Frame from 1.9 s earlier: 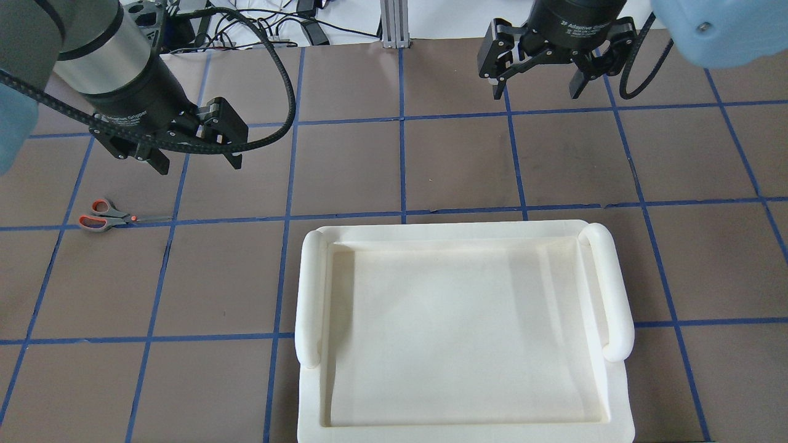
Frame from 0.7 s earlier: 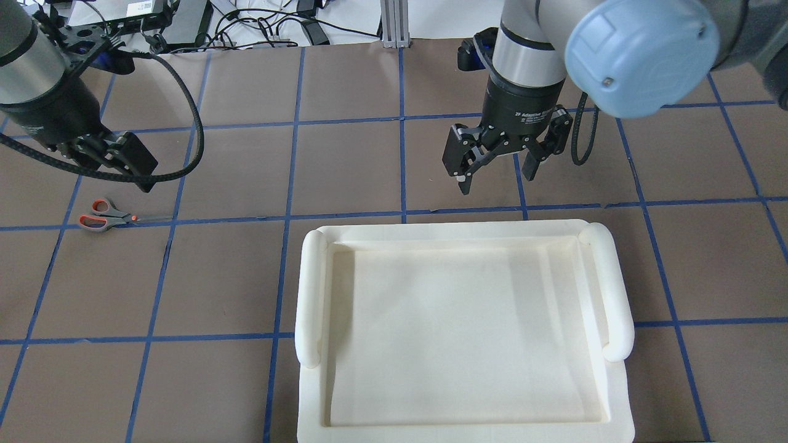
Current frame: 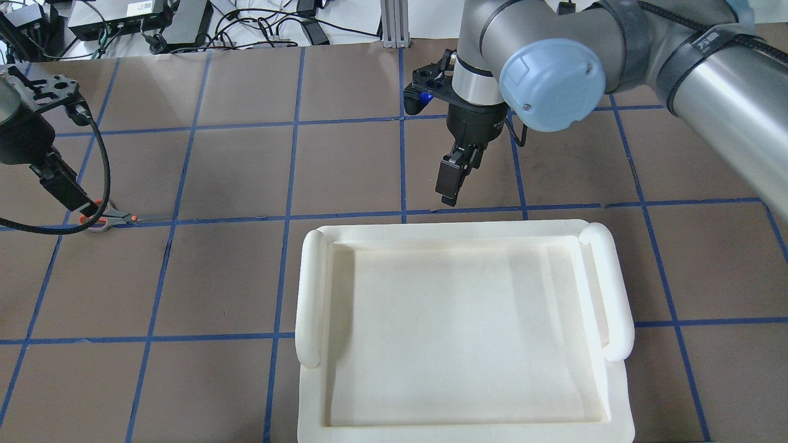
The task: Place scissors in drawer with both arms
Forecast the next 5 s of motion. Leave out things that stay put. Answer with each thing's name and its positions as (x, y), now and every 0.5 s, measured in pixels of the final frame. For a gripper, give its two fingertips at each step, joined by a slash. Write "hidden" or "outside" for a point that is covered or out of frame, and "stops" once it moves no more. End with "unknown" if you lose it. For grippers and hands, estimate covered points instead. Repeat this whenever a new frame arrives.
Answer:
wooden drawer with white handle: hidden hidden hidden hidden hidden hidden hidden hidden hidden (442, 273) (438, 257)
robot's left gripper: (74, 182)/(95, 214) (81, 181)/(90, 215) (89, 179)/(89, 215) (106, 178)/(95, 214) (122, 193)/(104, 227) (123, 200)/(105, 235) (128, 199)/(112, 234) (127, 203)/(112, 237) (128, 207)/(116, 234) (126, 213)/(119, 229) (125, 213)/(118, 226)
robot's right gripper: (450, 202)/(473, 167) (449, 211)/(455, 173) (438, 222)/(435, 184) (437, 236)/(430, 197) (441, 240)/(433, 203) (441, 241)/(435, 203) (441, 245)/(434, 208) (441, 250)/(434, 214) (438, 242)/(433, 209) (433, 232)/(430, 204) (426, 211)/(424, 184)

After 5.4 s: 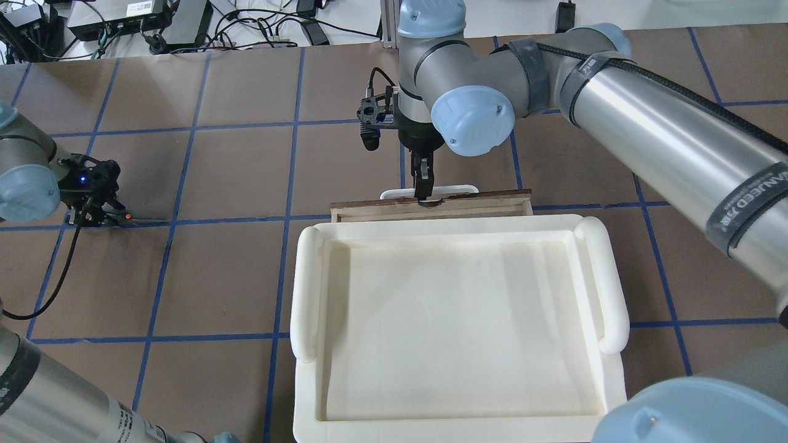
orange-handled scissors: (117, 214) (100, 194) (84, 174) (67, 153) (50, 147) (72, 144) (137, 145) (233, 154) (298, 166) (339, 180) (381, 194)
wooden drawer with white handle: (436, 244) (434, 233) (433, 223) (431, 212) stops
robot's left gripper: (123, 211)/(117, 224) (118, 202)/(112, 215) (97, 182)/(90, 196) (80, 152)/(71, 167) (60, 143)/(50, 161) (64, 141)/(53, 159) (142, 138)/(133, 156) (239, 151)/(234, 169) (329, 156)/(328, 173) (378, 170)/(380, 186) (395, 190)/(397, 206)
robot's right gripper: (421, 197)/(419, 172) (419, 185)/(418, 161) (419, 173)/(417, 149) (417, 162)/(415, 138) (421, 150)/(420, 127) (425, 139)/(425, 113) (459, 115)/(469, 77) (521, 106)/(557, 70) (532, 122)/(595, 106) (507, 124)/(578, 128) (497, 107)/(567, 112)

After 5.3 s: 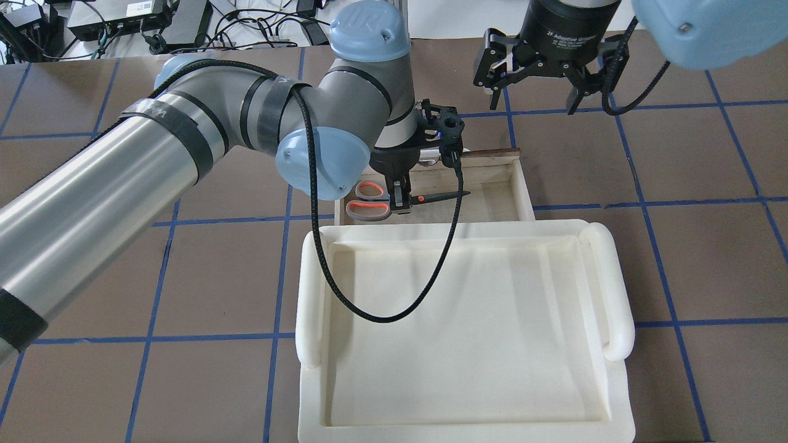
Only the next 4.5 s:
orange-handled scissors: (401, 201) (409, 209) stops
robot's left gripper: (403, 197)/(405, 213) (410, 207)/(411, 223) (410, 211)/(412, 227) (407, 192)/(412, 225) (351, 146)/(362, 186) (276, 137)/(308, 179) (203, 136)/(257, 163) (171, 135)/(236, 142) (170, 141)/(237, 140) (169, 143)/(235, 140)

